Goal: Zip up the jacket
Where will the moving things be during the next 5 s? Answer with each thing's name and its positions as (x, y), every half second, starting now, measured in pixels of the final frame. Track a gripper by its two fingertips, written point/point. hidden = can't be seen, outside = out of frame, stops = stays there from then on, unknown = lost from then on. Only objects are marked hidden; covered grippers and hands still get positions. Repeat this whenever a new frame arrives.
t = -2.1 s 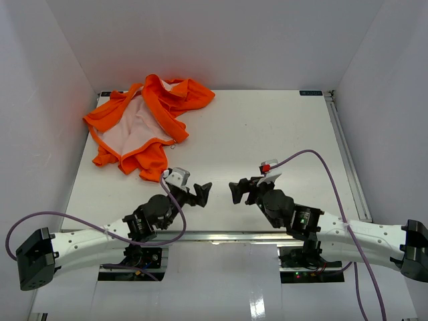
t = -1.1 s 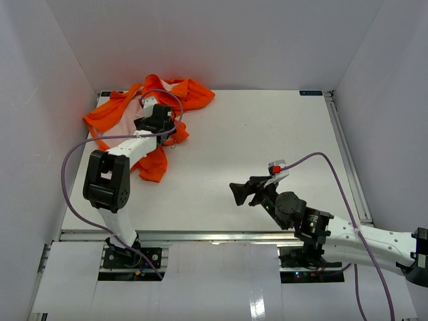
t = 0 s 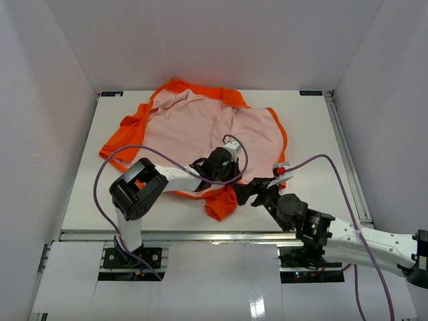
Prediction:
orange jacket with pink lining: (198, 142) (207, 142) (207, 142) (210, 143) (220, 144) (222, 144) (220, 145) (219, 145) (219, 145) (219, 145) (213, 146)
robot's left gripper: (240, 175)/(240, 175) (217, 150)/(233, 151) (126, 156)/(137, 143) (135, 166)/(138, 162) (172, 164)/(172, 164) (174, 171)/(188, 166) (181, 157)/(199, 154) (183, 170)/(202, 170) (181, 166)/(200, 167) stops
robot's right gripper: (233, 183)/(252, 178) (236, 182)/(255, 177) (236, 182)/(255, 177) (236, 183)/(254, 178) (234, 183)/(253, 178) (232, 185)/(252, 178) (270, 148)/(291, 156) (296, 166)/(309, 174) (298, 160)/(299, 161) (295, 162)/(299, 165) (273, 135)/(273, 135)

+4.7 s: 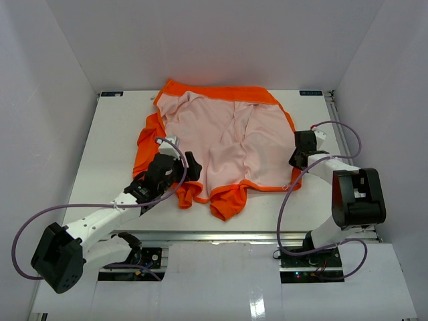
orange jacket with pink lining: (219, 145) (209, 147) (199, 149) stops
robot's left gripper: (181, 166)/(200, 166) (174, 164)/(194, 163) (166, 163)/(186, 160) (197, 175)/(210, 177) (213, 180)/(223, 181) (221, 166)/(227, 168) (215, 163)/(226, 164) (216, 166)/(224, 166) (224, 161)/(228, 161) (230, 157)/(230, 157) (232, 153)/(232, 153)
robot's right gripper: (297, 163)/(297, 164) (239, 140)/(239, 140) (209, 176)/(213, 174) (234, 157)/(242, 156) (237, 177)/(244, 176) (231, 177)/(239, 175) (231, 175)/(240, 172) (233, 175)/(241, 172) (232, 176)/(241, 173) (226, 180)/(237, 174) (225, 184)/(234, 178)

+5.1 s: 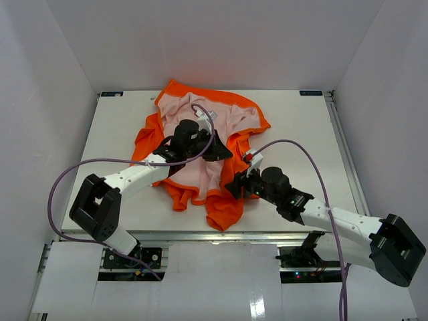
robot's left gripper: (232, 154)/(232, 154) (232, 155)/(232, 155) (235, 155)/(235, 155) (233, 154)/(233, 154) (233, 153)/(233, 153) (234, 155)/(234, 155) (235, 154)/(235, 154) (228, 156)/(234, 157) (224, 164)/(230, 167) (224, 168)/(231, 171) (222, 169)/(225, 171)
robot's right gripper: (224, 185)/(234, 178) (224, 179)/(234, 173) (227, 171)/(227, 171) (228, 170)/(238, 164) (227, 174)/(244, 166) (223, 175)/(239, 167) (233, 169)/(233, 169) (234, 167)/(235, 167) (236, 168)/(236, 168) (233, 171)/(234, 171) (233, 172)/(233, 172)

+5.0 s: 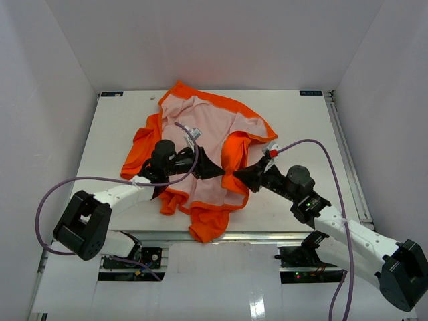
robot's left gripper: (222, 169)/(225, 171) (222, 172)/(224, 176) (215, 171)/(218, 176) (220, 182)/(219, 184) (224, 186)/(223, 183) (223, 181)/(220, 183) (223, 178)/(219, 185) (222, 186)/(221, 186) (221, 181)/(221, 181) (222, 166)/(222, 166) (219, 164)/(219, 164)
robot's right gripper: (233, 172)/(233, 172) (231, 174)/(232, 174) (229, 179)/(230, 178) (229, 178)/(229, 178) (227, 180)/(227, 180) (226, 183)/(226, 183) (226, 185)/(226, 185) (225, 187)/(225, 186) (229, 186)/(230, 179) (230, 170)/(237, 161) (214, 178)/(225, 167)

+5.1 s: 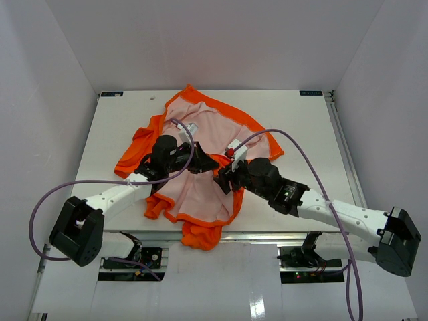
robot's left gripper: (218, 164)/(218, 164) (219, 164)/(219, 164) (218, 164)/(218, 164) (217, 163)/(217, 163) (216, 164)/(216, 164) (216, 164)/(216, 164) (216, 164)/(216, 164) (218, 164)/(218, 164) (207, 160)/(218, 159) (197, 178)/(200, 178) (201, 198)/(201, 198)
robot's right gripper: (213, 178)/(224, 167) (214, 177)/(223, 169) (213, 175)/(221, 169) (215, 170)/(223, 164) (209, 176)/(215, 169) (211, 176)/(218, 170) (213, 176)/(218, 170) (213, 173)/(214, 172) (227, 170)/(227, 170) (223, 167)/(223, 167) (225, 170)/(225, 170)

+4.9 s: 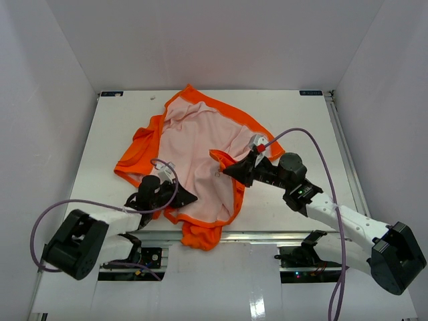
orange jacket with pink lining: (197, 162) (201, 158) (202, 157) (203, 156) (203, 156) (204, 155) (208, 156) (207, 156) (210, 156) (215, 160) (215, 160)
robot's left gripper: (197, 198)/(197, 198) (221, 178)/(221, 178) (212, 146)/(220, 144) (149, 166)/(158, 158) (138, 175)/(149, 166) (147, 168)/(147, 168) (158, 150)/(158, 150) (156, 158)/(156, 158) (168, 161)/(168, 161) (181, 187)/(188, 185) (176, 182)/(187, 180)
robot's right gripper: (223, 169)/(223, 169) (234, 160)/(234, 160) (237, 150)/(237, 150) (238, 155)/(238, 155) stops

